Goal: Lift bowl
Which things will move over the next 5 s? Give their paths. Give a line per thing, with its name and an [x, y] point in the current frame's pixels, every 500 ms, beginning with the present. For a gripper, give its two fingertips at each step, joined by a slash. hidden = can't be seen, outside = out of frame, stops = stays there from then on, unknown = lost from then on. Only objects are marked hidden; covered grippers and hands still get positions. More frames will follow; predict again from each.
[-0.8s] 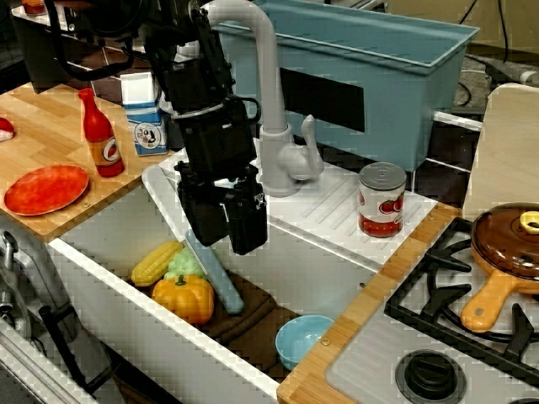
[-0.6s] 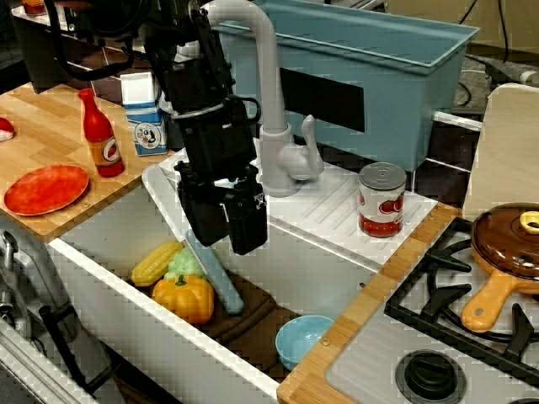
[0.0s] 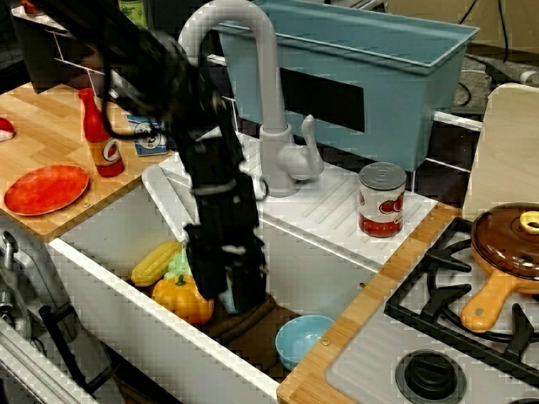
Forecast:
black robot gripper: [211, 298]/[247, 310] [227, 304]/[264, 316] [237, 335]/[277, 346] [245, 360]/[288, 369] [253, 348]/[294, 354] [260, 323]/[299, 329] [257, 319]/[295, 326] [256, 323]/[294, 328] [256, 334]/[295, 338] [260, 352]/[295, 354] [262, 365]/[289, 366]

